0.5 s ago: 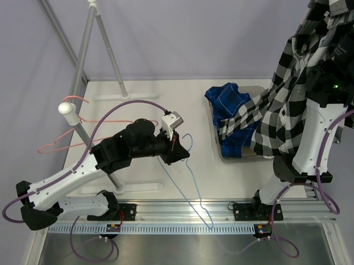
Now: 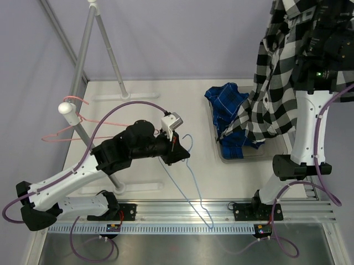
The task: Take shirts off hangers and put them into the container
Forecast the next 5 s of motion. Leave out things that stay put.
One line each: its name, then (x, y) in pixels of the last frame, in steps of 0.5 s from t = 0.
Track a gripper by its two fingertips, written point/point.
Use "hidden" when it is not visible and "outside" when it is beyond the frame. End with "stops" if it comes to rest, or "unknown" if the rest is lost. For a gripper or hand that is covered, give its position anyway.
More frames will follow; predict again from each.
black-and-white checked shirt: (285, 72) (271, 85) (257, 99) (247, 108) (240, 111) stops
light blue wire hanger: (185, 178) (181, 178) (178, 178) (177, 176) (178, 174) (187, 164) (194, 157) (197, 154) (205, 146) (215, 139) (213, 120)
robot's left gripper: (190, 155)/(190, 155) (184, 153)/(184, 153) (179, 153)/(179, 153) (176, 153)/(176, 153) (177, 151)/(177, 151) (189, 142)/(189, 142) (196, 134)/(196, 134) (200, 131)/(200, 131) (206, 125)/(206, 125) (204, 122)/(212, 126) (185, 126)/(195, 135)
robot's right gripper: outside (275, 1)/(275, 1) (284, 50)/(284, 50) (246, 104)/(246, 104) (234, 111)/(250, 119) (228, 119)/(245, 118) (228, 170)/(235, 162) (227, 174)/(234, 168) (226, 168)/(230, 165) (229, 162)/(229, 162) (235, 146)/(235, 146)

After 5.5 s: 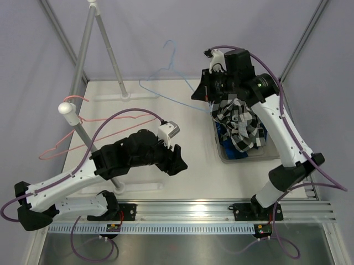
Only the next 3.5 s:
light blue wire hanger: (174, 81) (141, 72) (124, 80) (106, 88) stops
robot's left gripper: (178, 158)/(187, 166) (174, 168)/(184, 175) (175, 168)/(185, 175) (176, 168)/(185, 175) (176, 169)/(185, 176) (175, 170)/(185, 176) (171, 169)/(186, 178) (172, 170)/(188, 180)
robot's right gripper: (193, 97)/(193, 97) (166, 86)/(166, 86) (147, 94)/(147, 94) (137, 101)/(137, 101) (135, 103)/(135, 103) (135, 116)/(141, 106) (149, 105)/(164, 87) (186, 126)/(206, 116)

